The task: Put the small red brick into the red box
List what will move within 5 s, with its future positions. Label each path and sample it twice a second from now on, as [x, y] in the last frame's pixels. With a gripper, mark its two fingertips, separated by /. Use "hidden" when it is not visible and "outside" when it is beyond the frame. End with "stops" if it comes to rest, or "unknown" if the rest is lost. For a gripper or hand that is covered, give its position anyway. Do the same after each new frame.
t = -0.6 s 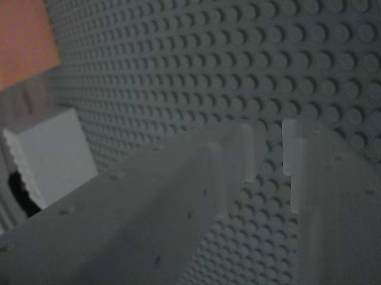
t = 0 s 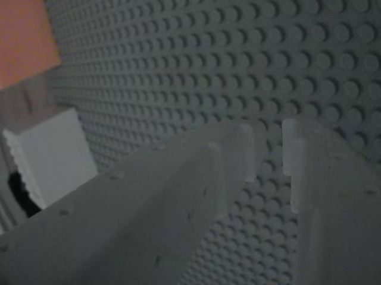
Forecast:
small red brick: hidden hidden hidden [204, 107] [232, 127] [243, 136] [244, 136] [245, 136] hidden hidden hidden
white robot gripper: [262, 145]/[283, 145] [230, 144]/[283, 145] [198, 142]/[283, 145] [176, 142]/[283, 145] [191, 143]/[283, 145] [199, 143]/[284, 144] [201, 143]/[284, 144] [203, 143]/[285, 144] [225, 144]/[284, 144] [248, 145]/[283, 144] [262, 146]/[283, 144]

